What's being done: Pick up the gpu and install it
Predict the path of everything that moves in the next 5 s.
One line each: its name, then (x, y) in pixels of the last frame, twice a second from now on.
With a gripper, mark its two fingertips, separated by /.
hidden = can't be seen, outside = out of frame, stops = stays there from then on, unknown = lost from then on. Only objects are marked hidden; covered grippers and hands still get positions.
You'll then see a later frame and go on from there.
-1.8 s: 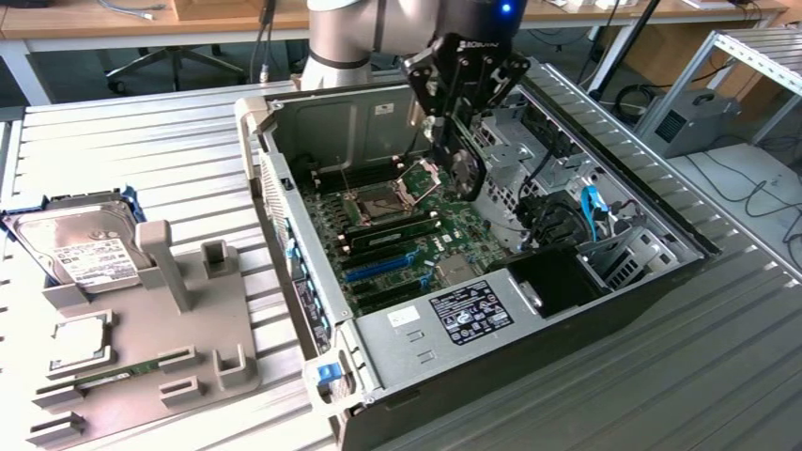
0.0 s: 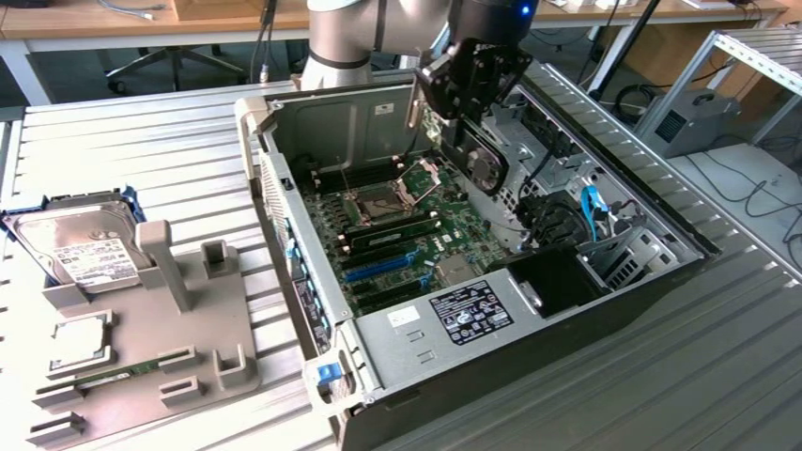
graphics card: (462, 148) (462, 145) (461, 143) (460, 141) (459, 138) (458, 136) (456, 135) (455, 135) stops

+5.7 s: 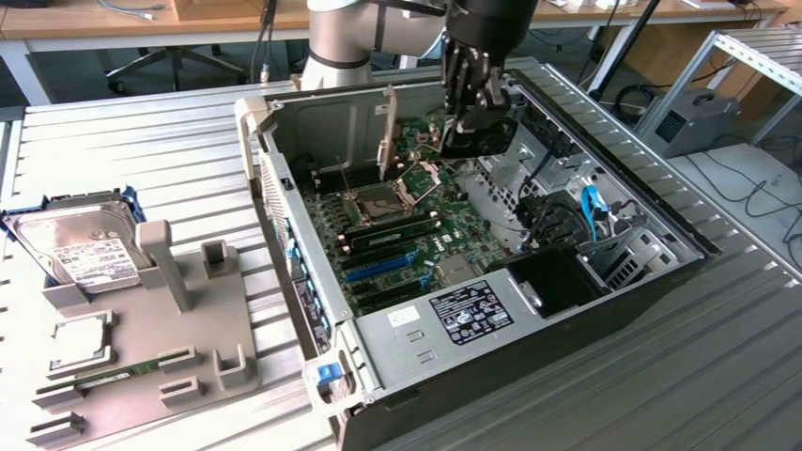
graphics card: (446, 135) (446, 136) (448, 141) (452, 148) (452, 155) (452, 161) (451, 166) (447, 170) (444, 173) (441, 177) (436, 183)
gripper: (452, 129)/(457, 141) (450, 129)/(457, 140) (450, 131)/(458, 142) (457, 139)/(465, 150) (460, 147)/(468, 159) (456, 154)/(465, 166) (455, 158)/(463, 170) (453, 161)/(461, 173) (450, 165)/(458, 177) (444, 170)/(452, 182) (438, 176)/(445, 189)

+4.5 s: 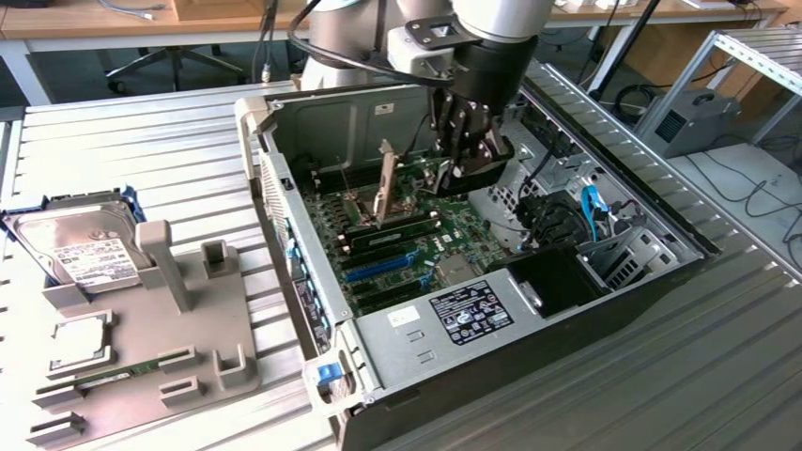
graphics card: (441, 177) (436, 183) (430, 191) (425, 200) (416, 211) (406, 220) (395, 227) (387, 233) (384, 239) (382, 243) (381, 246)
gripper: (444, 170)/(452, 182) (438, 176)/(445, 189) (434, 183)/(442, 196) (429, 192)/(437, 204) (423, 202)/(430, 215) (412, 211)/(419, 224) (399, 220)/(405, 233) (392, 227)/(398, 240) (390, 233)/(396, 246) (388, 238)/(394, 251) (386, 243)/(392, 256)

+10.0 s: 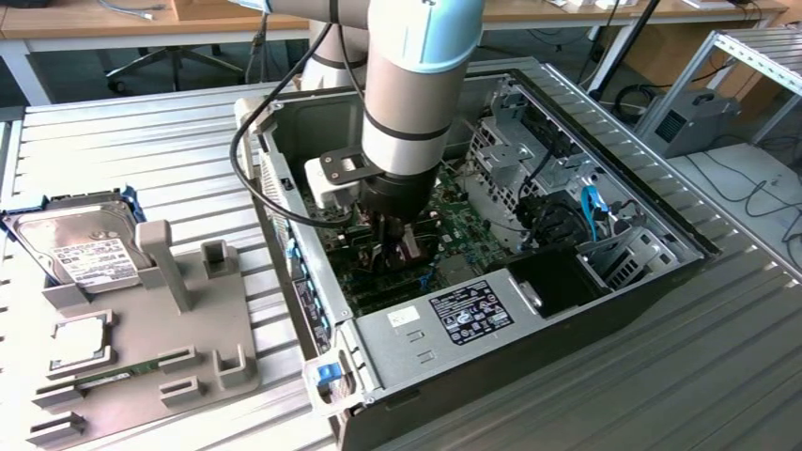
gripper: (382, 250)/(390, 266) (381, 246)/(391, 268) (382, 235)/(392, 256) (382, 219)/(393, 241) (386, 218)/(391, 228) (395, 221)/(395, 221) (395, 221)/(395, 221) (378, 231)/(378, 231) (371, 237)/(371, 237) (365, 244)/(365, 244) (362, 248)/(362, 248)

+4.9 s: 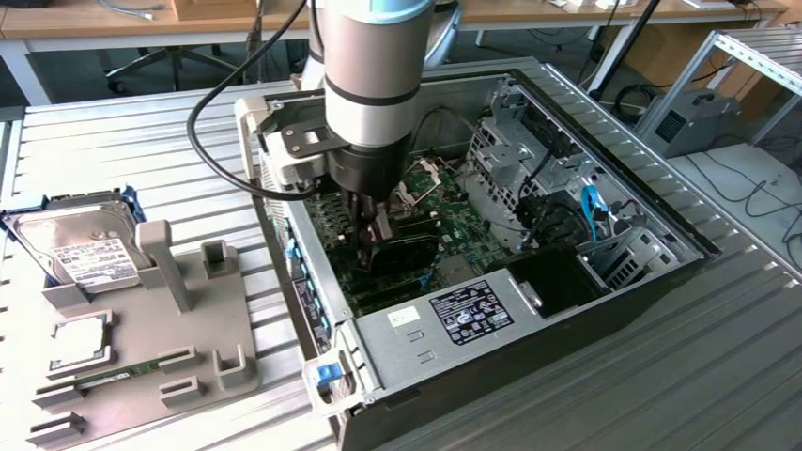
gripper: (363, 247)/(363, 248) (361, 250)/(361, 251) (361, 252)/(361, 252) (361, 251)/(361, 252) (362, 252)/(362, 253) (363, 254)/(363, 255) (363, 252)/(363, 252) (364, 242)/(364, 243) (365, 234)/(366, 235) (365, 234)/(366, 235) (361, 224)/(370, 244)

